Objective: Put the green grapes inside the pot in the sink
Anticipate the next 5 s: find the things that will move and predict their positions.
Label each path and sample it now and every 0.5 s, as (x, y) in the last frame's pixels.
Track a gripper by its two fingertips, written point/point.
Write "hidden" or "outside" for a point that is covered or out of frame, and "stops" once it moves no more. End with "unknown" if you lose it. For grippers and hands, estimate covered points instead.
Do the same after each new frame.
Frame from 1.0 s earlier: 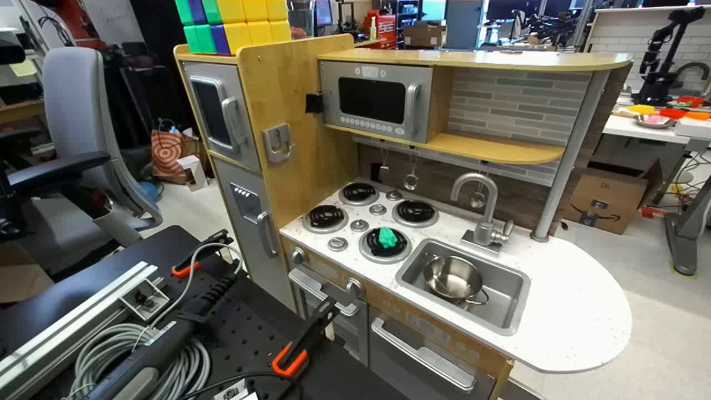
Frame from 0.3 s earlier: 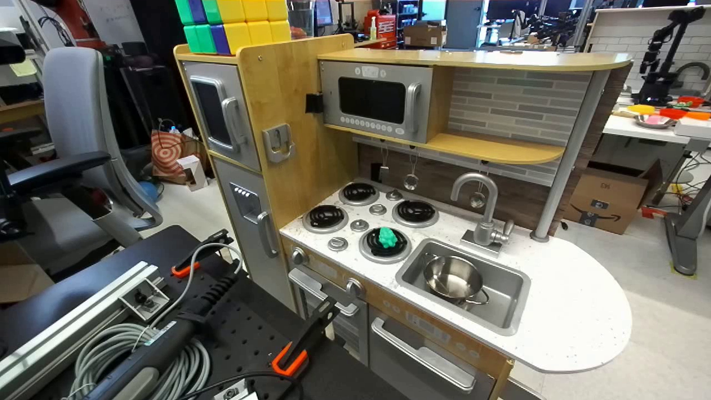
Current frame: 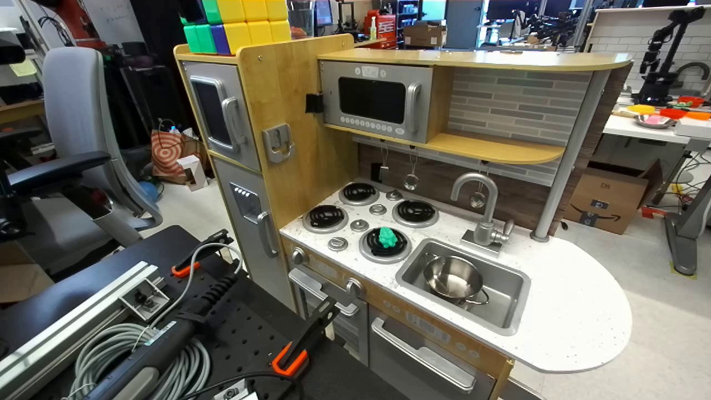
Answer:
gripper: (200, 21)/(193, 17) (309, 112)/(310, 97) (328, 130)/(331, 116) (340, 147)/(322, 135) (349, 150)/(312, 140) (342, 152)/(296, 144) (357, 157)/(304, 159) (365, 150)/(312, 154) (398, 157)/(356, 159) (413, 187)/(376, 188) (407, 193)/(370, 197)

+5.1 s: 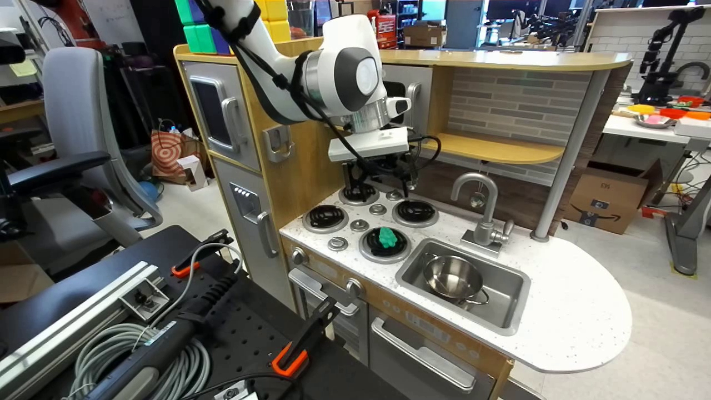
green toy grapes: (387, 237) (387, 237) (387, 237) (387, 237) (387, 237) (387, 237) (395, 239) (426, 245) (449, 252) (452, 264) (454, 276)
gripper: (406, 195)/(368, 199) (398, 191)/(362, 200) (397, 197)/(361, 206) (395, 221)/(360, 231) (407, 217)/(375, 230) (404, 227)/(376, 237) (392, 235)/(379, 238) (440, 232)/(423, 232) (452, 250)/(436, 249) (456, 265)/(440, 264) (467, 273)/(450, 272)

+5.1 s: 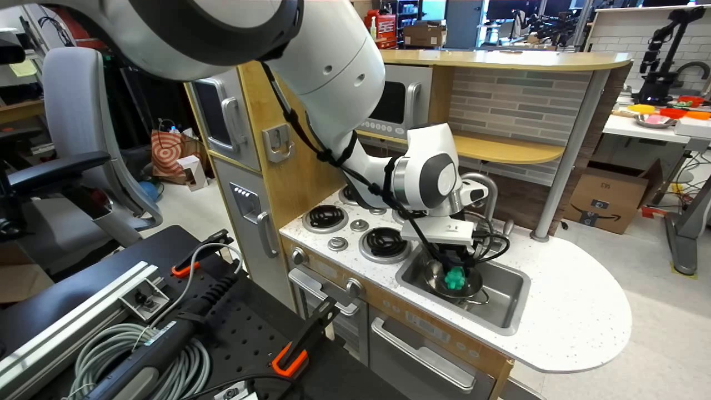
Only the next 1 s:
green toy grapes: (454, 278) (443, 289) (435, 296)
gripper: (467, 274)/(449, 272) (461, 272)/(425, 273) (453, 240)/(416, 250)

